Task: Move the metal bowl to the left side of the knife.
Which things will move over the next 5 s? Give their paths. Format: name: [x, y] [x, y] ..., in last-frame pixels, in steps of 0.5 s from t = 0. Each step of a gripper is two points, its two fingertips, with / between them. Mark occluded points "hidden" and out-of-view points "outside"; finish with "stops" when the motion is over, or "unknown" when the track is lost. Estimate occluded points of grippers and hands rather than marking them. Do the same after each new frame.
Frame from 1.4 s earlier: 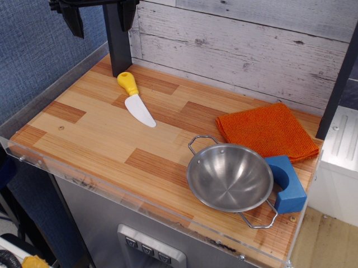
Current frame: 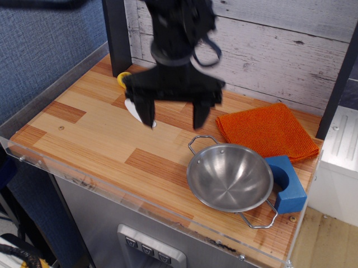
metal bowl with handles: [230, 178] [230, 178] [230, 178] [231, 178] [233, 179] [236, 180] [225, 156] [171, 106] [118, 97] [94, 105] [96, 103]
blue arch block: [286, 184] [286, 184] [286, 184] [286, 183] [286, 181] [287, 178] stops
black robot gripper: [150, 127]/[197, 128] [157, 180]/[204, 180] [168, 205]/[215, 204] [178, 201]/[221, 201] [184, 192]/[214, 192] [191, 182]/[208, 183] [183, 154]/[192, 153] [132, 108]/[141, 106] [82, 103]/[91, 100] [61, 112]/[71, 109] [62, 117]/[72, 113]

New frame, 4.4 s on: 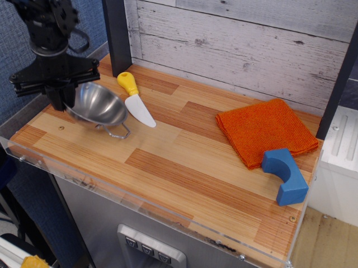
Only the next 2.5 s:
black robot gripper: [60, 111]/[70, 108] [62, 116]/[71, 112] [56, 128]/[73, 122] [49, 126]/[87, 116] [49, 95]/[89, 85] [48, 70]/[92, 59]

